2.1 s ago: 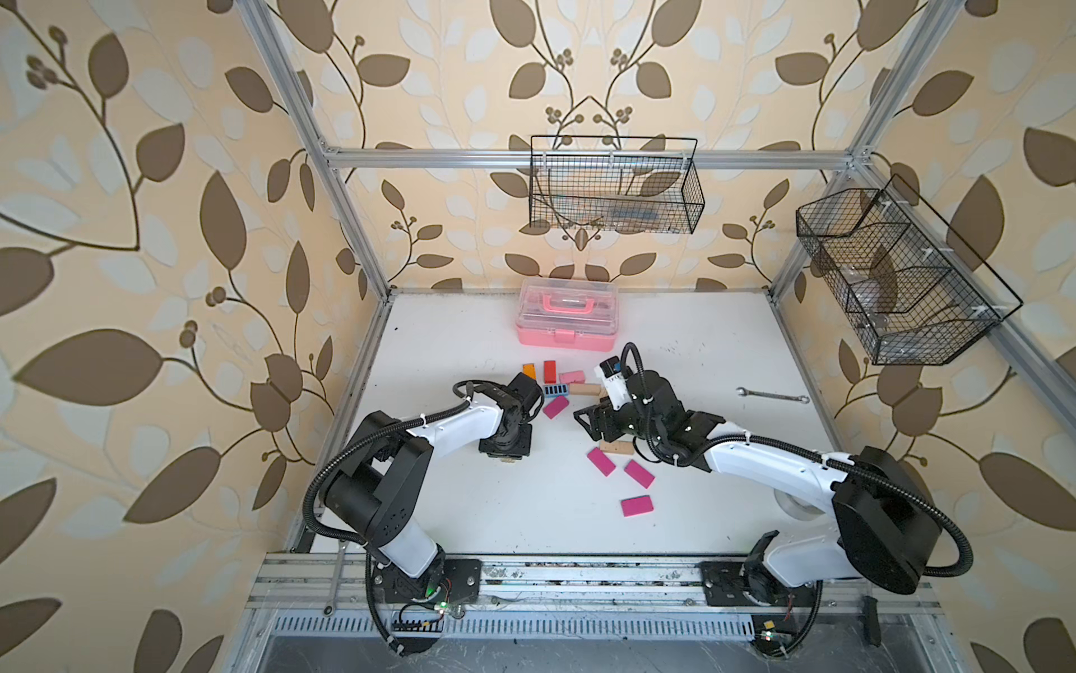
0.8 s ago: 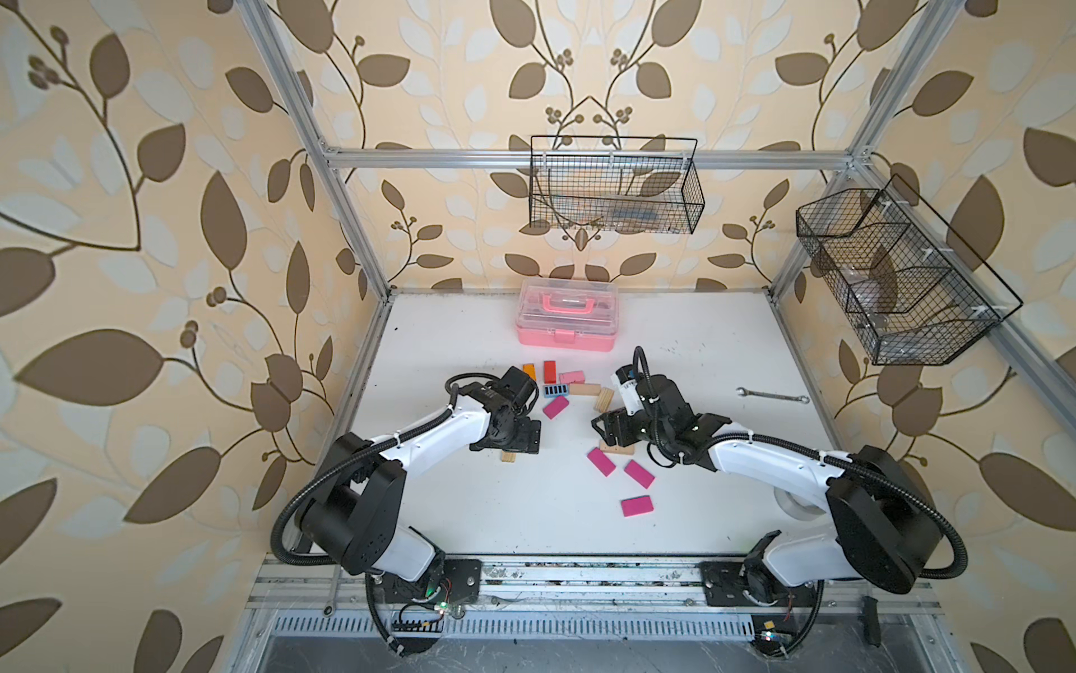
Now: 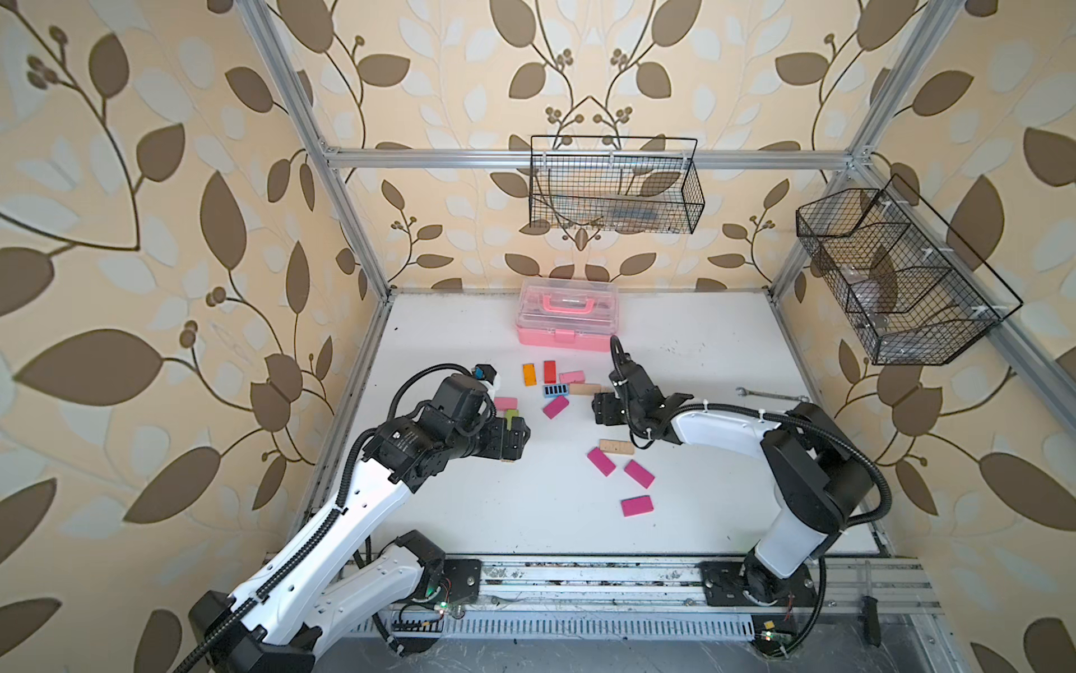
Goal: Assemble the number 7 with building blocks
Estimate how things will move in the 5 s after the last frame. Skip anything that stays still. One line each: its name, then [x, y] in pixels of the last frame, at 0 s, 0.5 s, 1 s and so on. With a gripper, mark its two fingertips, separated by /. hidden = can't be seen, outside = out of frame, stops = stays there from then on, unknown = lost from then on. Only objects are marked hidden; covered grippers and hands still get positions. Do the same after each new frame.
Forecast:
plain wooden block: hidden hidden hidden hidden [544, 460] [523, 488] [509, 480] stops
robot's left gripper: [484, 429]/[528, 434] [481, 430]/[525, 435] [481, 430]/[525, 435] [480, 430]/[525, 435] [466, 443]/[512, 438] [449, 455]/[495, 440] [451, 463]/[496, 447] [459, 462]/[503, 447] [459, 485]/[500, 469] [450, 501]/[491, 482] [450, 499]/[492, 479]
robot's right gripper: [594, 405]/[622, 403] [593, 398]/[617, 397] [602, 402]/[617, 401] [603, 415]/[614, 413] [540, 480]/[549, 473] [521, 499]/[531, 492] [506, 489]/[517, 483] [509, 491]/[527, 481] [528, 493]/[534, 488] [514, 500]/[520, 494] [505, 499]/[511, 494]

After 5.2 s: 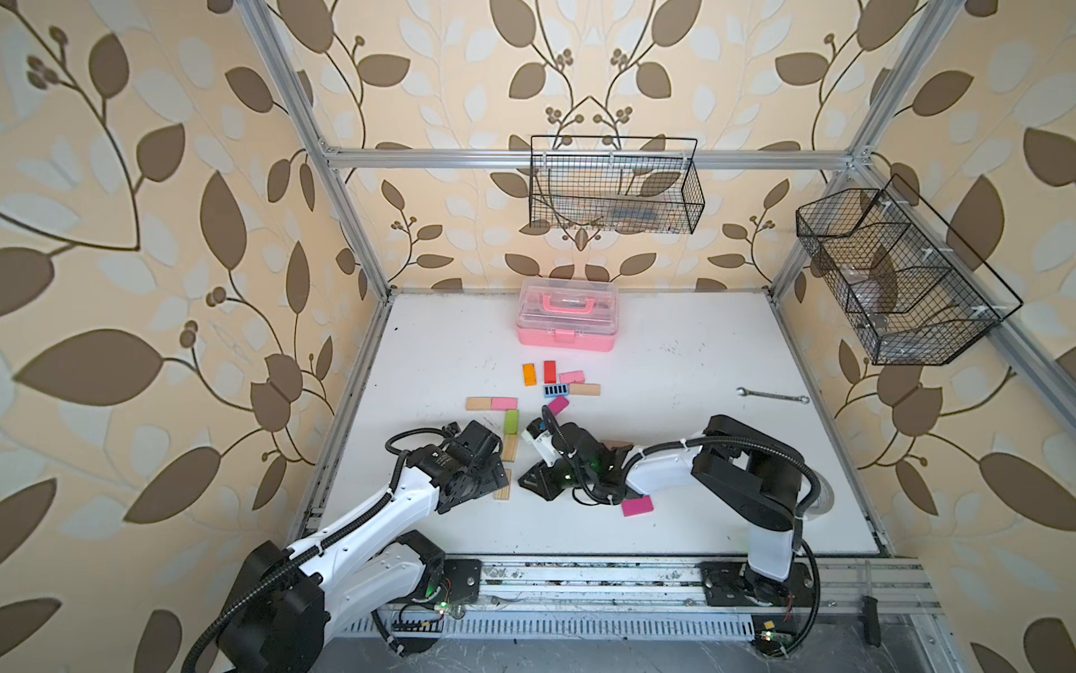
robot's left gripper: [454, 494]/[497, 476] [480, 488]/[512, 480] [491, 494]/[515, 490] [493, 493]/[509, 490] [496, 491]/[510, 488] [501, 485]/[514, 484] [503, 481]/[516, 480] [497, 479]/[521, 477] [475, 474]/[520, 469] [450, 439]/[500, 434] [438, 438]/[488, 434]
robot's right gripper: [519, 483]/[525, 478] [554, 442]/[565, 436] [564, 439]/[576, 433] [568, 437]/[581, 430] [567, 434]/[585, 424] [569, 436]/[588, 425] [571, 438]/[589, 427] [570, 438]/[589, 427] [569, 440]/[588, 428] [539, 467]/[549, 458] [527, 477]/[529, 475]

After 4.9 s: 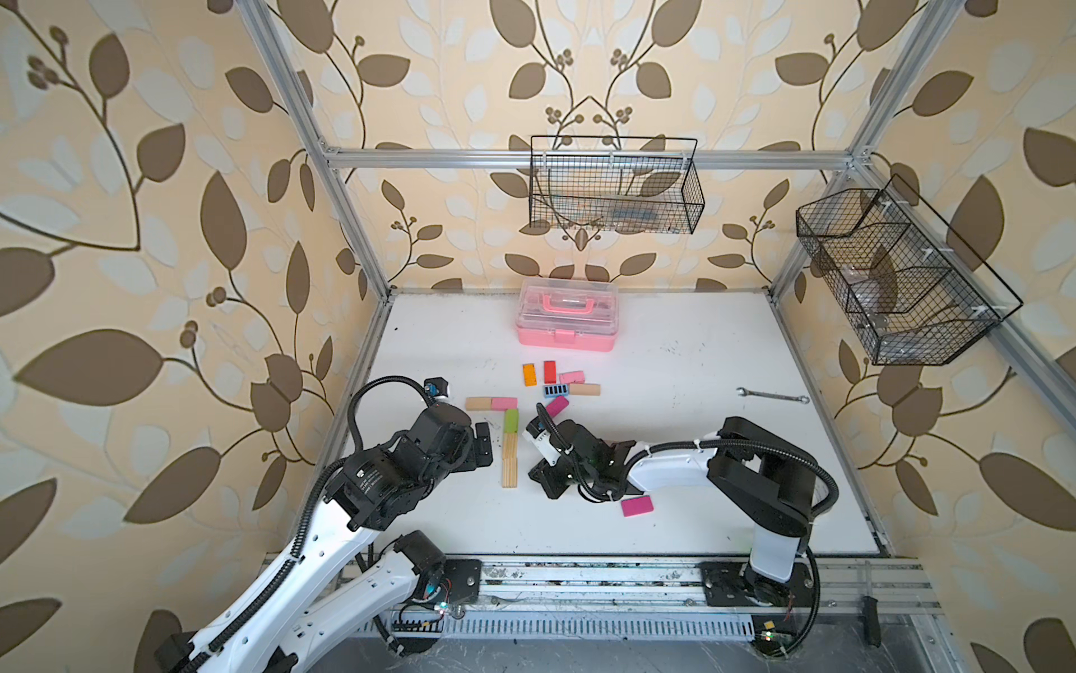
robot's right gripper: [530, 475]/[532, 473] [523, 479]/[525, 476] [517, 478]/[519, 476] [518, 477]/[520, 475] [518, 470]/[520, 468] [518, 467]/[520, 466] [527, 473]/[531, 469] [517, 522]/[520, 514] [505, 516]/[509, 509] [507, 507]/[512, 500] [508, 498]/[513, 491]

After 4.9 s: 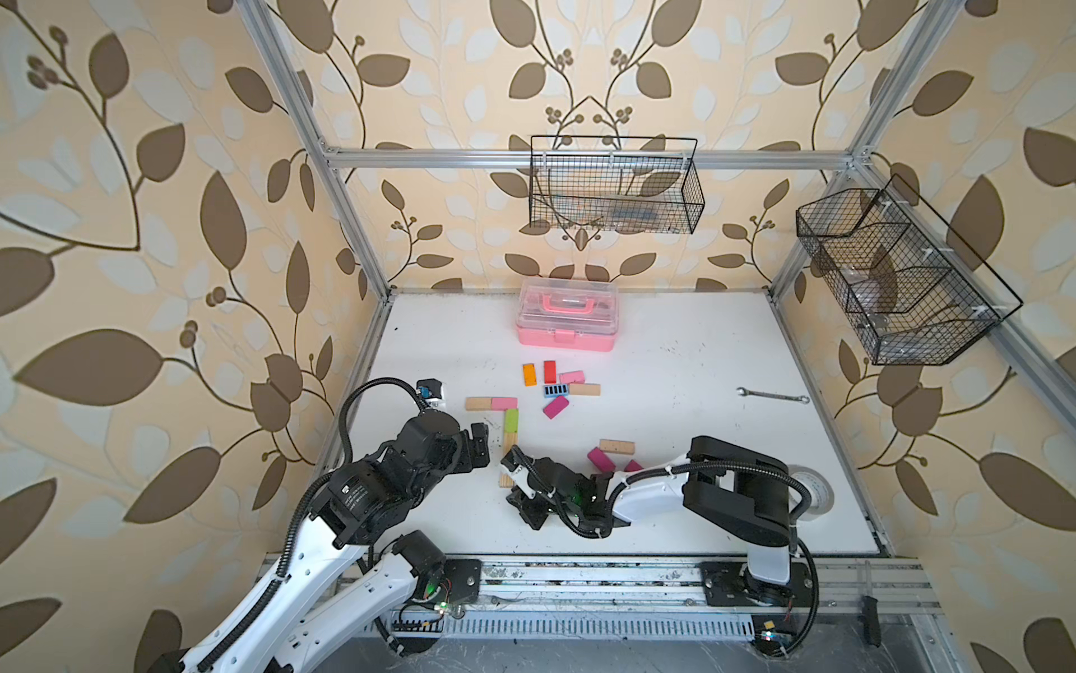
robot's left gripper: [436, 435]/[486, 430] [436, 435]/[486, 430] [436, 435]/[486, 430] [441, 433]/[491, 429] [463, 421]/[511, 419] [481, 415]/[526, 413] [455, 415]/[501, 406] [445, 424]/[492, 416] stops
robot's right gripper: [508, 499]/[513, 493] [508, 495]/[513, 489] [508, 495]/[513, 488] [535, 463]/[540, 457] [579, 426]/[600, 414] [596, 425]/[617, 415] [540, 445]/[545, 441] [519, 446]/[522, 443] [519, 447]/[522, 445] [517, 447]/[520, 444] [532, 437]/[536, 435]

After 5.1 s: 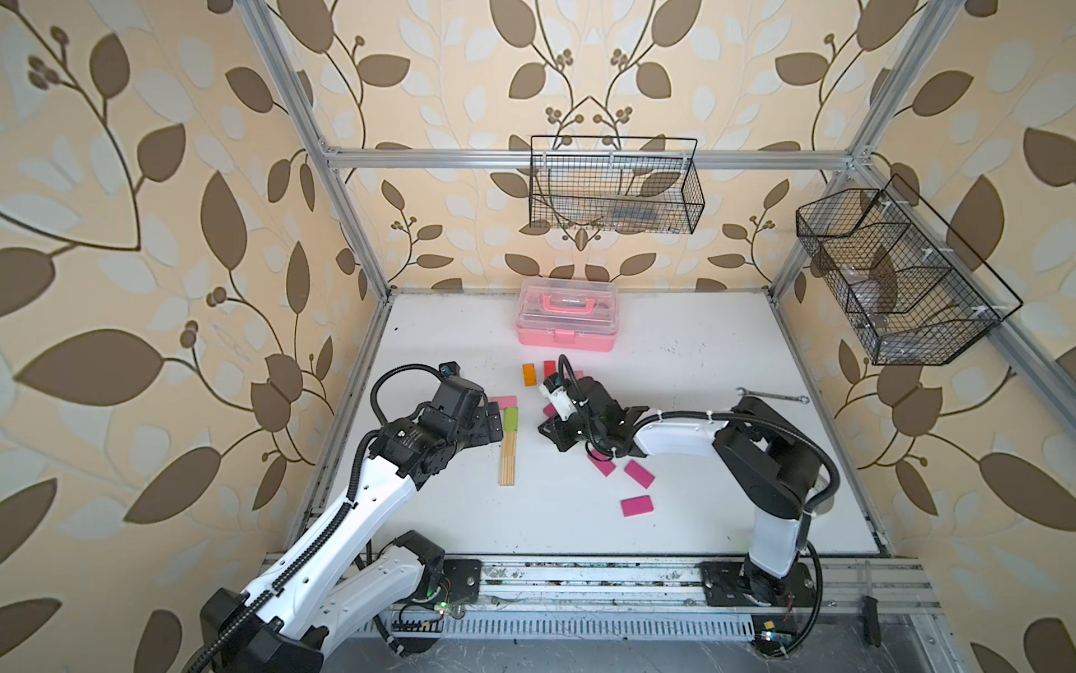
robot's left gripper: [447, 425]/[495, 416] [479, 419]/[523, 413] [462, 416]/[507, 408] [437, 422]/[486, 412] stops
robot's right gripper: [539, 429]/[544, 426] [587, 413]/[605, 405] [538, 430]/[545, 425] [520, 423]/[523, 421] [520, 423]/[523, 421] [518, 422]/[521, 420] [518, 424]/[521, 422] [519, 430]/[522, 428] stops

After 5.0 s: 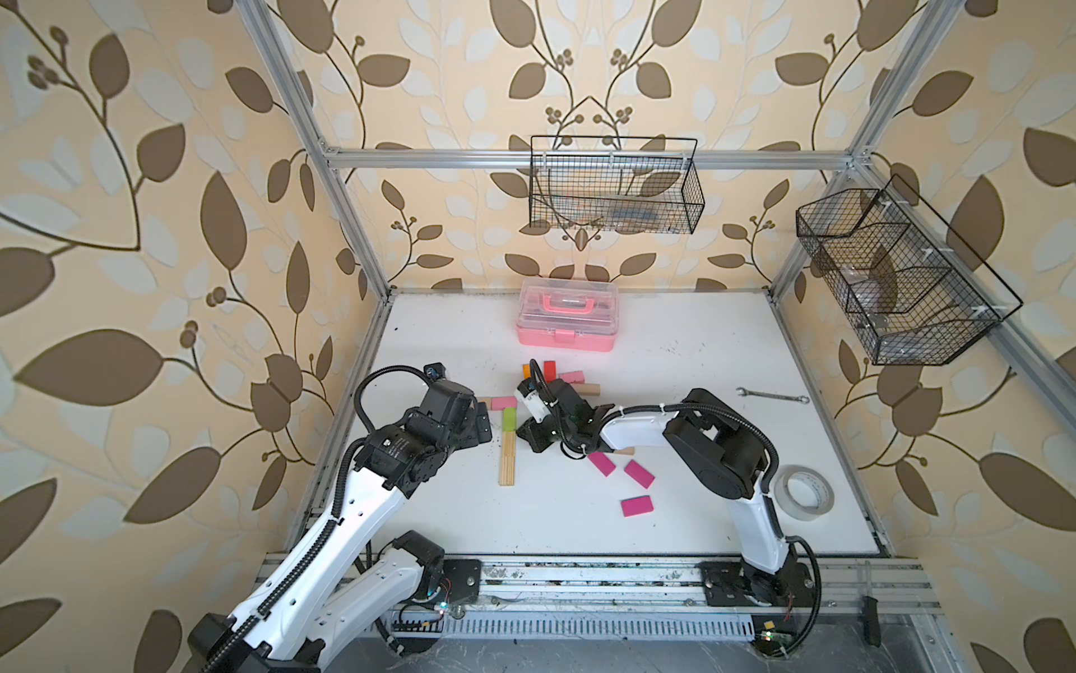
plain wooden block: [617, 446] hidden hidden hidden [617, 446] [617, 446] [616, 446] hidden [644, 419] [659, 405] [657, 404]
robot's left gripper: [433, 426]/[481, 416] [433, 426]/[481, 416] [443, 424]/[491, 414] [488, 416]/[530, 410] [519, 414]/[560, 416] [514, 410]/[556, 412] [505, 412]/[548, 414] [503, 413]/[546, 415] [507, 415]/[549, 418] [531, 408]/[569, 418] [547, 405]/[573, 419]
robot's right gripper: [517, 433]/[520, 431] [523, 440]/[526, 438] [538, 455]/[544, 450] [591, 447]/[609, 438] [622, 456]/[643, 449] [607, 453]/[631, 445] [611, 452]/[633, 443] [611, 450]/[630, 441] [621, 424]/[630, 421] [653, 397]/[672, 396] [657, 379]/[682, 377]

